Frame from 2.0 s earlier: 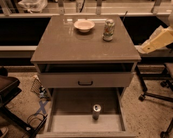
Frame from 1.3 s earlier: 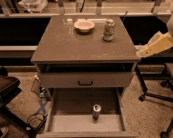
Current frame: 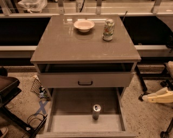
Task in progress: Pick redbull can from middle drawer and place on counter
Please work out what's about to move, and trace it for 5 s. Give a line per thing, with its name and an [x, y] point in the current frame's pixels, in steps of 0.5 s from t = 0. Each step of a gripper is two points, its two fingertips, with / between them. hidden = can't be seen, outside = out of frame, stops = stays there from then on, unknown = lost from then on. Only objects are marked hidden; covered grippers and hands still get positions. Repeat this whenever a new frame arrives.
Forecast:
slim silver Red Bull can: [96, 112] [96, 112] [96, 112] [96, 112] [96, 112] [96, 112] [96, 112] [96, 112] [96, 112] [97, 111] [100, 108]
robot gripper with yellow fingers: [143, 98]/[169, 63] [135, 105]/[155, 72] [132, 108]/[150, 76] [128, 112]/[142, 82] [120, 120]/[130, 90] [113, 123]/[120, 95] [103, 125]/[111, 98] [97, 121]/[104, 99] [92, 113]/[96, 104] [93, 111]/[97, 103] [96, 108]/[101, 99]

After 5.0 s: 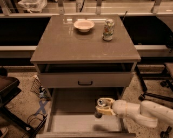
slim silver Red Bull can: [100, 108] [101, 92] [97, 70] [83, 51] [67, 42] [55, 40] [52, 43] [52, 40] [53, 35] [55, 36] [56, 37]
robot gripper with yellow fingers: [96, 108]/[101, 99] [96, 90]/[101, 80] [92, 67]/[98, 56] [76, 48]/[83, 36] [60, 38]/[67, 28] [48, 36]/[55, 27] [44, 39]/[51, 30] [45, 35]/[52, 27] [45, 30]/[53, 23] [48, 31]/[55, 25] [49, 32]/[56, 26]

